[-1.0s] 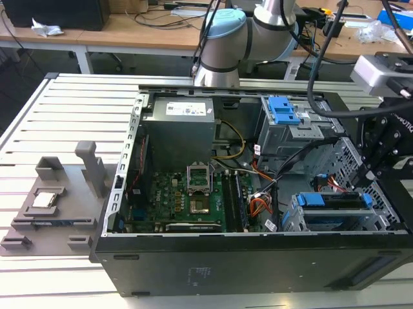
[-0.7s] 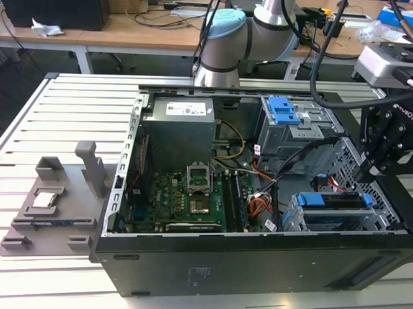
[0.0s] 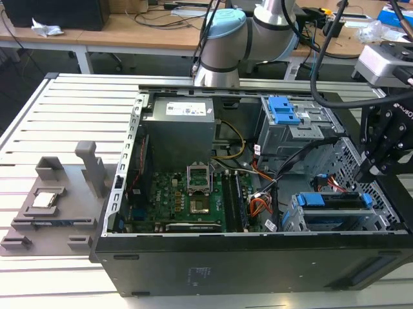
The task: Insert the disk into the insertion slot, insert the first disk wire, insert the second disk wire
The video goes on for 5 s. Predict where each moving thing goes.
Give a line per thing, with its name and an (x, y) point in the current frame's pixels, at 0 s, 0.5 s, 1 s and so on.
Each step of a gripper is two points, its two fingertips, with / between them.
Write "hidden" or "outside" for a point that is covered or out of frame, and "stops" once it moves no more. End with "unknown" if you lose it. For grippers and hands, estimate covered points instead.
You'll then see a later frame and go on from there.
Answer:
blue SATA cable with black connector: (320, 181) (320, 181) (320, 181) (320, 181) (320, 181) (320, 181) (320, 181) (323, 183) (325, 186) (328, 188) (330, 190)
gripper: (365, 177)/(365, 177) (365, 176)/(365, 177) (360, 170)/(367, 181) (342, 163)/(348, 173) (318, 171)/(324, 181) (320, 176)/(326, 185) (320, 177)/(326, 186) (322, 180)/(324, 183) (323, 181)/(323, 181) (331, 183)/(331, 183) (336, 189)/(336, 190)

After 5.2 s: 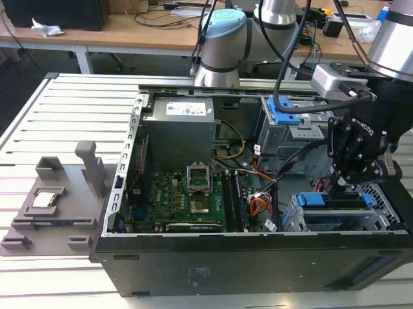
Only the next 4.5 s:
gripper: (337, 190)/(337, 190) (338, 190)/(339, 191) (339, 189)/(339, 190) (339, 189)/(339, 189) (341, 193)/(341, 193) (339, 195)/(339, 195) (338, 194)/(340, 197) (343, 187)/(345, 190) (353, 175)/(353, 175) (353, 164)/(354, 164)

